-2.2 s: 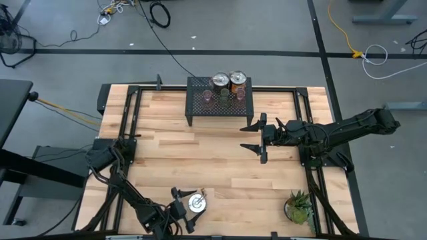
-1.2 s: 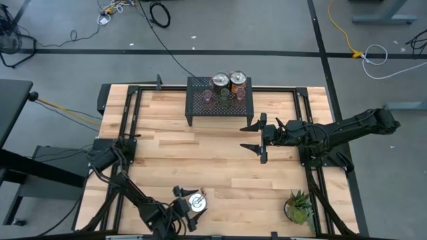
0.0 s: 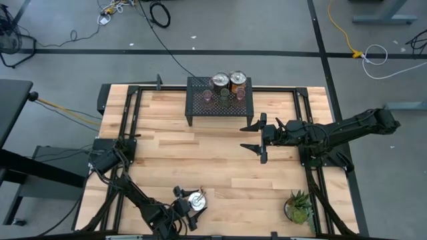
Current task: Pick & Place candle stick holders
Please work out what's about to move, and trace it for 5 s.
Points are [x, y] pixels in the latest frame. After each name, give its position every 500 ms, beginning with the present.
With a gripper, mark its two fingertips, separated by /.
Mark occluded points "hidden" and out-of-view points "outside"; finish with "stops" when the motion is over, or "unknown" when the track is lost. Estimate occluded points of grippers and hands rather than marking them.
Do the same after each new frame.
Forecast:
glass jar with silver lid: [197, 200] [204, 181] [208, 159] [200, 126] [192, 100] [192, 81] [196, 79] [200, 77] stops
robot's left gripper: [200, 191]/[208, 206] [204, 176]/[214, 190] [211, 148]/[221, 163] [199, 115]/[211, 129] [187, 90]/[200, 102] [187, 74]/[201, 84] [190, 69]/[203, 77] [196, 70]/[208, 78] stops

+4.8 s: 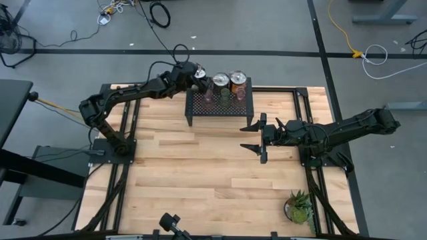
glass jar with silver lid: [199, 76] [198, 76] [198, 76] [197, 76] [194, 77] [186, 80] [187, 81] [190, 81] [193, 81] [196, 82] [197, 83]
robot's left gripper: [195, 71]/[207, 78] [194, 69]/[206, 78] [195, 68]/[207, 76] [192, 70]/[204, 78] [191, 68]/[202, 78] [186, 73]/[195, 85] [188, 72]/[195, 83] [191, 72]/[198, 84] [194, 71]/[202, 82] [198, 73]/[205, 84] [198, 74]/[205, 85]

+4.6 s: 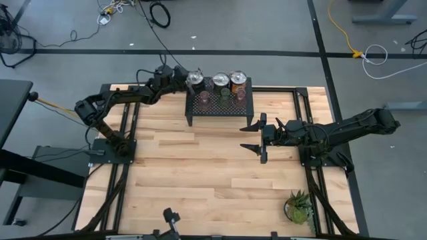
robot's left gripper: [198, 74]/[205, 85] [198, 74]/[205, 85] [200, 76]/[206, 88] [202, 77]/[207, 90] [201, 77]/[205, 90] [201, 78]/[205, 91] [200, 76]/[204, 90] [200, 76]/[203, 89] [197, 74]/[199, 90] [199, 96]/[200, 114] [190, 123]/[194, 142]

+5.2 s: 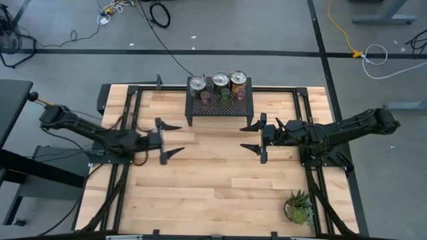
robot's left gripper: [183, 127]/[186, 147] [168, 124]/[170, 143] [172, 132]/[172, 150] [172, 131]/[172, 149] [171, 130]/[172, 148] [160, 112]/[164, 129] [160, 112]/[165, 129] [159, 108]/[164, 124] [160, 111]/[165, 127] stops
robot's right gripper: [240, 144]/[240, 131] [240, 144]/[240, 131] [240, 144]/[240, 130] [240, 144]/[240, 130] [257, 149]/[256, 136] [268, 141]/[269, 129] [278, 133]/[278, 121] stops

